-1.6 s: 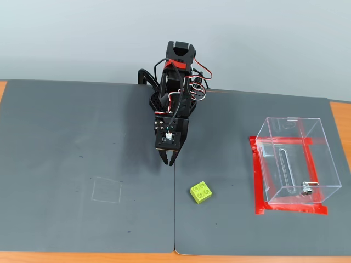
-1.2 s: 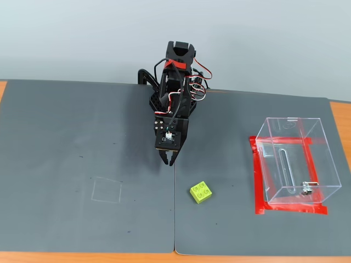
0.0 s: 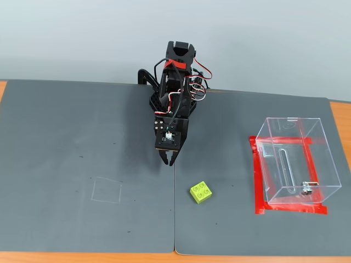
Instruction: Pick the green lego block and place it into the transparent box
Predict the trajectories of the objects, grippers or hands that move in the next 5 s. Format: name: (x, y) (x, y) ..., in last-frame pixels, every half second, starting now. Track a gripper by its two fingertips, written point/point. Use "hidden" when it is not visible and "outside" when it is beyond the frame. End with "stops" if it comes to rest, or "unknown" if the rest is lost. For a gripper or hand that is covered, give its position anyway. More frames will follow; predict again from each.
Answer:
gripper: (167, 165)/(167, 165) (167, 165)/(167, 165) (166, 165)/(166, 165) (181, 165)/(181, 165) (186, 157)/(184, 157) (187, 163)/(173, 167) (195, 177)/(180, 184) (202, 178)/(184, 189) (208, 182)/(188, 196) (206, 182)/(187, 196) (206, 187)/(188, 201)

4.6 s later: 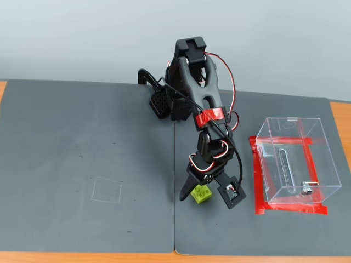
green lego block: (201, 192) (201, 192) (203, 192) (204, 192) (214, 189) (232, 179) (250, 166) (291, 139) (299, 139) (293, 155) (301, 170)
gripper: (206, 184)/(187, 197) (206, 187)/(188, 201) (206, 187)/(191, 198) (206, 187)/(199, 192) (219, 186)/(213, 191) (230, 180)/(223, 185) (249, 166)/(243, 171) (288, 141)/(286, 147) (297, 138)/(296, 144) (301, 136)/(301, 146) (300, 137)/(300, 149)

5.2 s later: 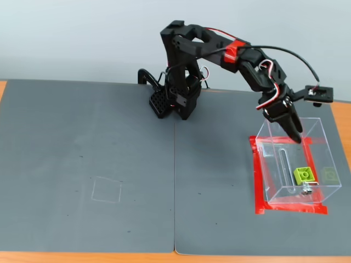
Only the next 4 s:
gripper: (301, 137)/(300, 145) (277, 150)/(277, 150) (221, 161)/(221, 161) (196, 160)/(196, 160) (179, 167)/(179, 167) (175, 165)/(175, 165) stops

